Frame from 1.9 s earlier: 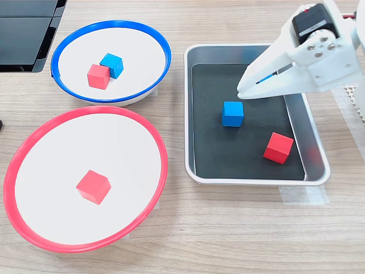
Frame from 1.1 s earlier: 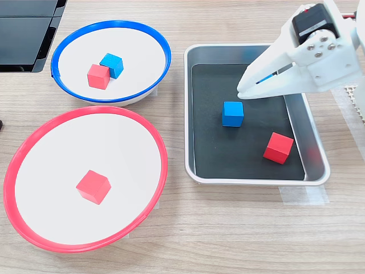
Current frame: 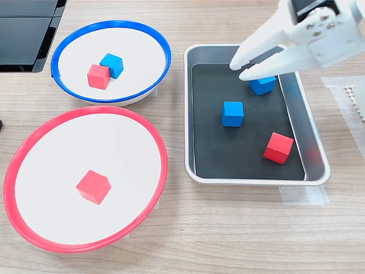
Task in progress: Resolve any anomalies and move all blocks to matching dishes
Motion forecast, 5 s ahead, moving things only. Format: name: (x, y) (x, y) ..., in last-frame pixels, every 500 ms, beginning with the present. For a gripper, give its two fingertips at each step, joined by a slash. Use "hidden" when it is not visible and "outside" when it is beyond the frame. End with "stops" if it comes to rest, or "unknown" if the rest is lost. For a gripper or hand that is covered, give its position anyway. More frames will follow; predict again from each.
red cube: (99, 77) (99, 77) (99, 77) (99, 77) (99, 77) (99, 77) (106, 69) (112, 120) (99, 155) (92, 166) (92, 166)
red cube: (94, 187) (94, 187) (94, 187) (94, 187) (94, 187) (94, 187) (94, 187) (94, 187) (88, 190) (86, 192) (86, 192)
gripper: (245, 66)/(241, 61) (149, 51)/(133, 46) (106, 69)/(82, 61) (111, 67)/(87, 60) (113, 80)/(90, 74) (112, 76)/(92, 69) (119, 75)/(116, 75) (115, 106)/(110, 106) (139, 133)/(118, 141) (218, 69)/(208, 86) (234, 90)/(232, 110)

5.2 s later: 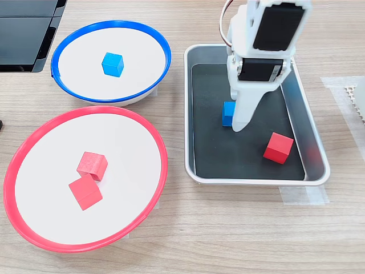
blue cube: (233, 114) (217, 94) (165, 71) (118, 73) (111, 78) (104, 84) stops
blue cube: hidden hidden (262, 82) (262, 82) (262, 82) (262, 82) (260, 80) (259, 79) (261, 81) (148, 26) (125, 74)
gripper: (233, 98)/(232, 118) (230, 101)/(230, 103) (153, 46)/(151, 47) (131, 53)/(117, 58) (252, 33)/(244, 42) (263, 55)/(263, 74) (256, 51)/(261, 70) (248, 62)/(254, 81) (252, 72)/(253, 73) (160, 33)/(158, 32) (133, 55)/(121, 52)

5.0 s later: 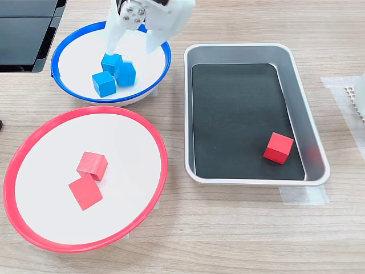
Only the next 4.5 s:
red cube: (278, 148) (278, 148) (278, 148) (278, 145) (234, 125) (133, 135) (107, 180) (112, 187) stops
gripper: (133, 55)/(121, 52) (201, 66)/(181, 70) (279, 111)/(266, 131) (277, 130)/(268, 148) (274, 131)/(273, 133) (115, 113)/(113, 113) (118, 121)/(106, 122) (207, 44)/(207, 44) (243, 78)/(243, 78) (246, 85)/(246, 85)

